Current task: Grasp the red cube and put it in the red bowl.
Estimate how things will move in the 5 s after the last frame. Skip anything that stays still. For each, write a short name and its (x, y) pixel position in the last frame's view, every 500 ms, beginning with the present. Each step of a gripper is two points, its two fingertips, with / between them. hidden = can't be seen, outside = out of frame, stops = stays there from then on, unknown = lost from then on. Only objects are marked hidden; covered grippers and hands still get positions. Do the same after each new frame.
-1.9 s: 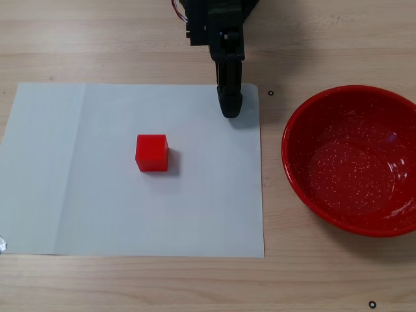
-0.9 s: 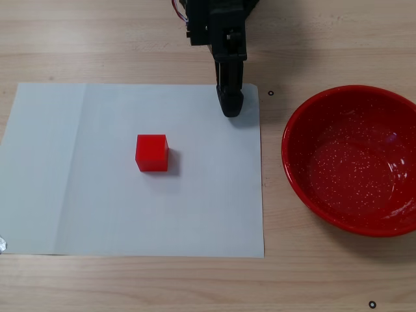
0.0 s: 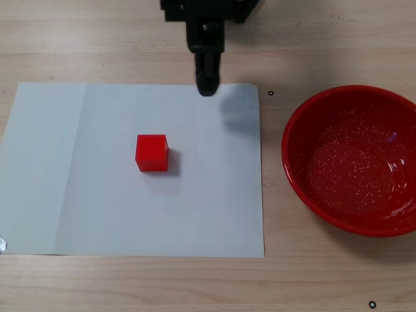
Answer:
red cube: (151, 153) (151, 153) (151, 153) (151, 153) (151, 153) (151, 153) (151, 152) (149, 150) (147, 147) (164, 145) (221, 141)
black robot gripper: (207, 92)/(207, 94) (175, 96)/(174, 98) (155, 99)/(148, 107) (152, 104)/(137, 152) (152, 112)/(133, 183) (155, 122)/(139, 194) (157, 130)/(143, 200) (155, 129)/(142, 189) (153, 128)/(140, 177) (169, 124)/(161, 172) (220, 122)/(226, 168)

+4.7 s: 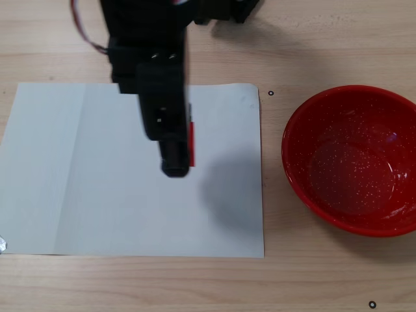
red cube: (176, 144) (251, 138) (327, 133) (368, 170) (371, 183) (368, 175) stops
black robot gripper: (180, 122)/(175, 172) (246, 122)/(260, 165) (312, 121)/(344, 157) (339, 122)/(388, 158) (342, 125)/(379, 151) (322, 124)/(342, 140) (286, 119)/(298, 130) (250, 115)/(255, 120) (242, 115)/(245, 118) stops

